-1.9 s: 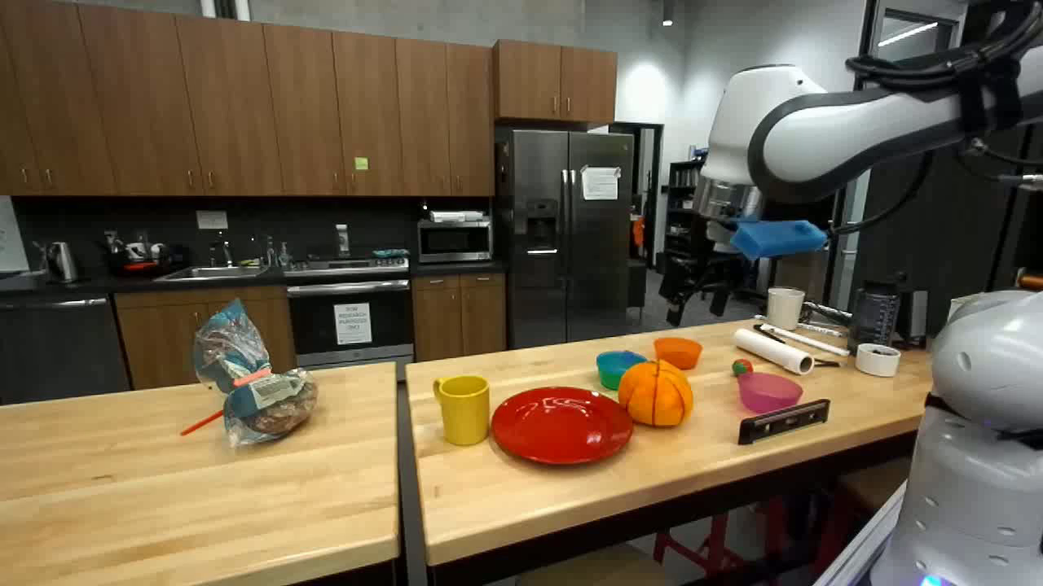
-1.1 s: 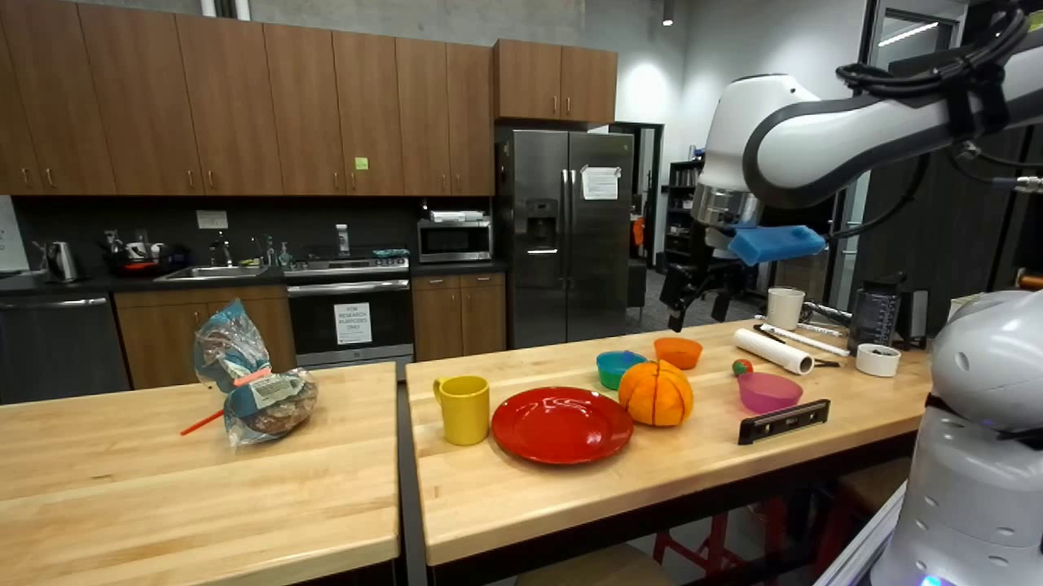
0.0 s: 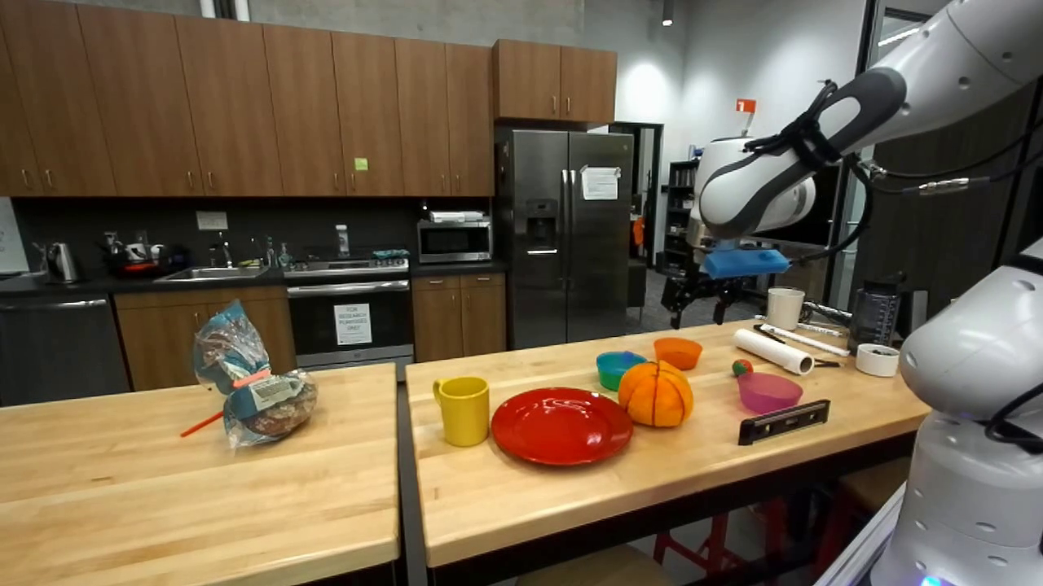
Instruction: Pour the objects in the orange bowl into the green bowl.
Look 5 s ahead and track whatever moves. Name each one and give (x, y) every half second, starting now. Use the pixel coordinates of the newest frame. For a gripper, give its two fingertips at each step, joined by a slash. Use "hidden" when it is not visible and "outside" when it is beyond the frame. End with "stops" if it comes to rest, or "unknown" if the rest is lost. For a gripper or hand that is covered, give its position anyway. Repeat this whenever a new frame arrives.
gripper: (714, 325)/(675, 330) (720, 315)/(681, 317) (721, 312)/(682, 314) (721, 312)/(682, 314) (720, 316)/(682, 317) (722, 324)/(685, 325) (725, 340)/(689, 341) (713, 353)/(694, 353) (701, 353)/(699, 353) (695, 349)/(693, 349) (691, 330)/(689, 330)

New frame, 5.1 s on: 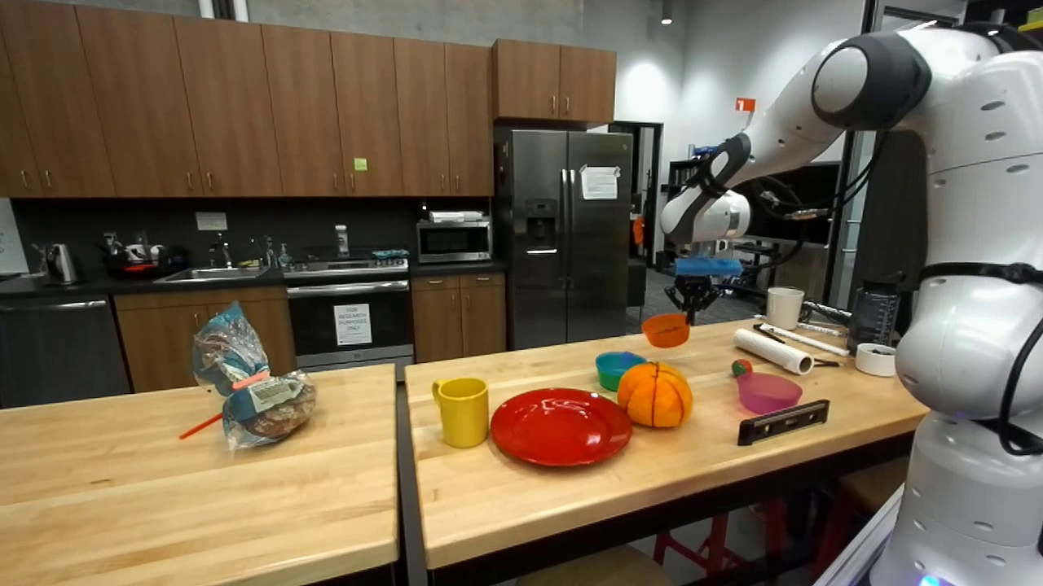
orange bowl: (667, 330) (665, 318) (655, 316) (640, 320) (633, 318) stops
small brown food pieces: (667, 330) (665, 321) (655, 321) (640, 326) (633, 326) stops
gripper: (691, 325)/(689, 325) (690, 309)/(689, 309) (681, 305)/(680, 305) (662, 308)/(661, 309) (652, 305)/(651, 306) stops

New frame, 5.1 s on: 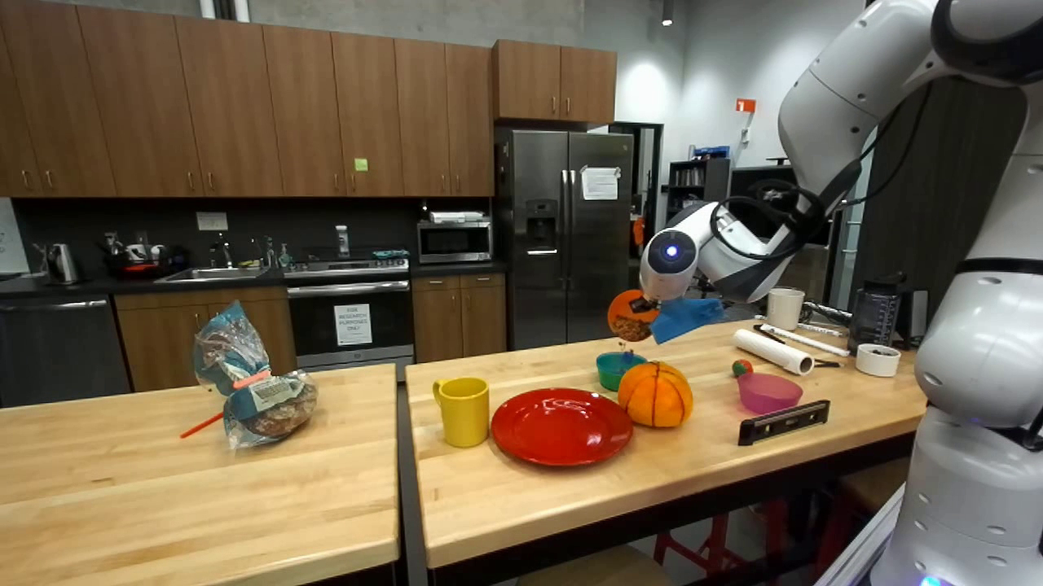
orange bowl: (632, 316) (632, 314) (629, 311) (629, 308) (629, 305) (629, 303) (632, 300) (634, 297) stops
gripper: (655, 305)/(654, 306) (655, 304)/(654, 304) (653, 301)/(652, 302) (653, 300)/(652, 300) (653, 297)/(652, 298) (653, 294)/(651, 294) (656, 292)/(654, 292) (658, 291)/(656, 291) (654, 287)/(653, 287) stops

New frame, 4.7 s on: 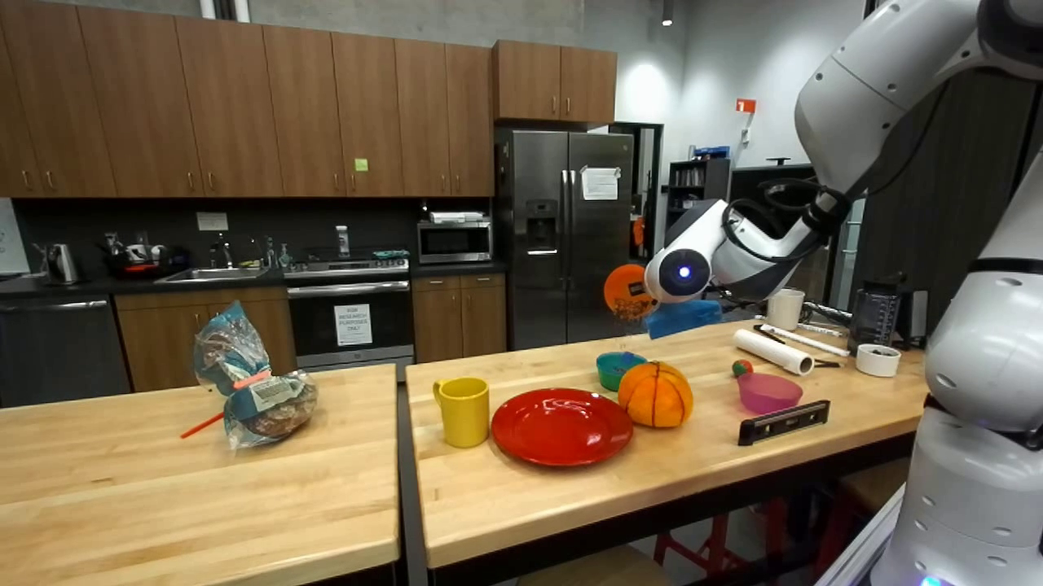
small brown food pieces: (626, 319) (626, 328) (626, 340) (622, 356) stops

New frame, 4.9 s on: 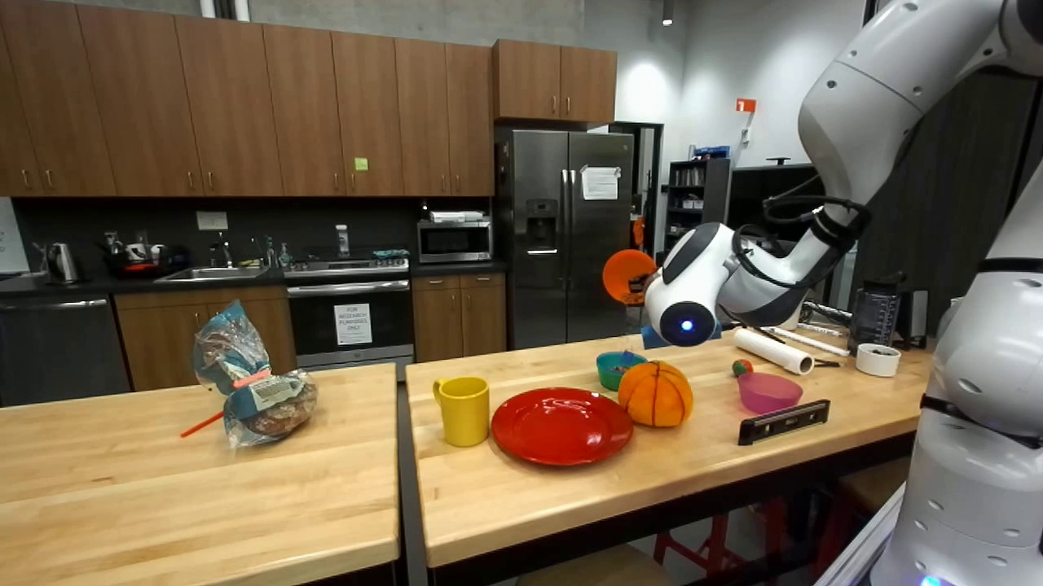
orange bowl: (631, 277) (628, 274) (626, 272) (625, 271) (624, 271) (631, 277) (645, 291) (658, 304) (670, 317) (672, 337) (676, 349)
gripper: (656, 272)/(654, 272) (652, 268)/(650, 269) (651, 267)/(649, 268) (649, 268)/(648, 268) (643, 274)/(642, 274) (655, 265)/(653, 265) (673, 279)/(671, 279) (686, 300)/(685, 300) (696, 311)/(694, 311) (697, 331)/(695, 331) (698, 341)/(697, 341)

